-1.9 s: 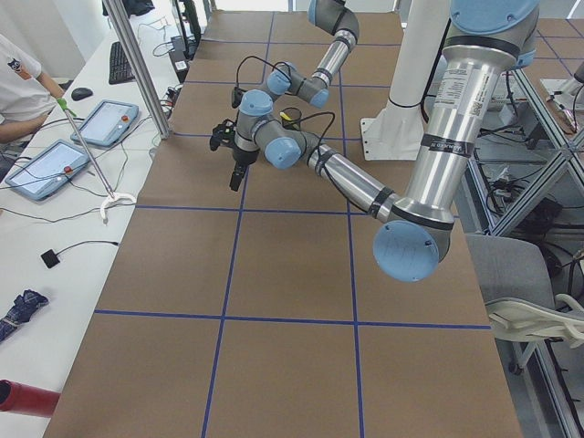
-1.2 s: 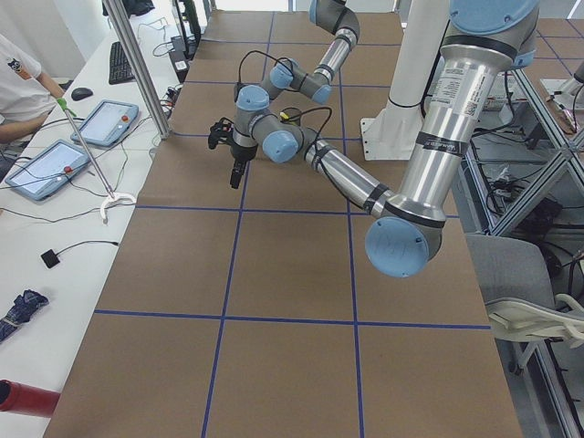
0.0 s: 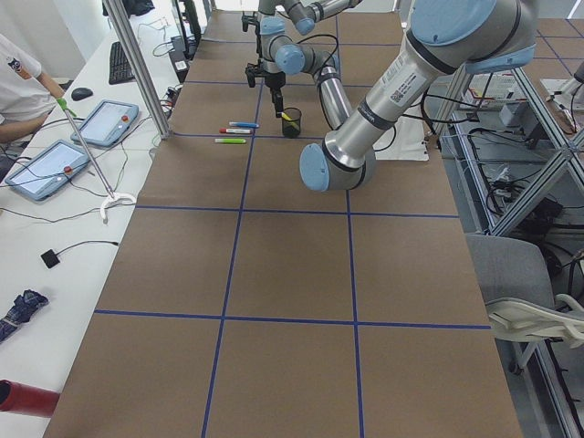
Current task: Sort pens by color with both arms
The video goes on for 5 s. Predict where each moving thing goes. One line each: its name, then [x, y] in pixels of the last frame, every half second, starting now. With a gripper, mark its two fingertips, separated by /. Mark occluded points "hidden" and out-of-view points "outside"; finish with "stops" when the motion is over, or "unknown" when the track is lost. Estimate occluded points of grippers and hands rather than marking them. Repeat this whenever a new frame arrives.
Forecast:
yellow marker pen: [291, 120] [291, 120] [291, 120] [291, 120] [291, 120] [291, 120] [290, 116] [288, 110] [279, 101] [253, 91] [236, 107]
robot's left gripper: [279, 117]/[275, 104] [282, 114]/[276, 102] [283, 113]/[274, 103] [283, 114]/[275, 106] [284, 117]/[278, 109] [286, 119]/[281, 112] [285, 117]/[284, 115] [283, 103]/[281, 101] [271, 83]/[269, 79] [245, 89]/[244, 85] [234, 106]/[234, 102]

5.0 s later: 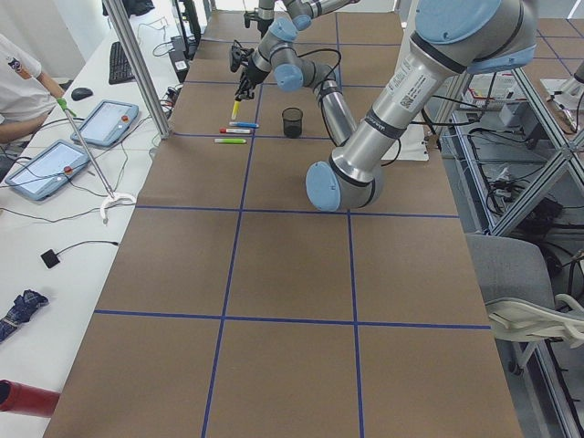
yellow marker pen: [237, 105] [222, 123] [219, 129] [219, 135] [224, 141] [230, 146] [231, 148] hidden hidden hidden hidden
robot's left gripper: [235, 104]/[235, 101] [224, 122]/[224, 118] [222, 132]/[222, 128] [221, 133]/[221, 130] [226, 135]/[226, 132] [229, 137]/[229, 127] [229, 128]/[231, 111] [223, 151]/[231, 137] [224, 201]/[235, 183] [235, 233]/[246, 211] [244, 247]/[255, 224]
robot's right gripper: [265, 58]/[264, 49] [265, 58]/[264, 49] [265, 58]/[264, 49] [265, 57]/[264, 48] [265, 57]/[264, 48] [265, 57]/[264, 48] [263, 55]/[262, 46] [255, 45]/[256, 35] [255, 34]/[256, 25] [262, 21]/[262, 13] [275, 20]/[274, 12]

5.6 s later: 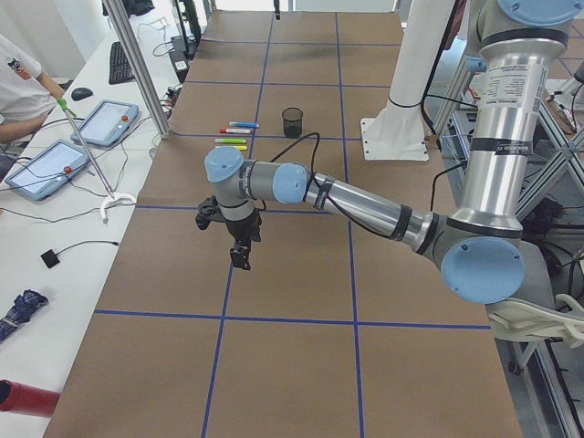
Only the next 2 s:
robot's left gripper: [247, 272]/[256, 245] [248, 278]/[256, 249] [253, 285]/[261, 255] [257, 299]/[265, 269] [261, 315]/[266, 283]
robot's right gripper: [279, 19]/[278, 11] [280, 15]/[280, 7] [284, 10]/[285, 2] stops

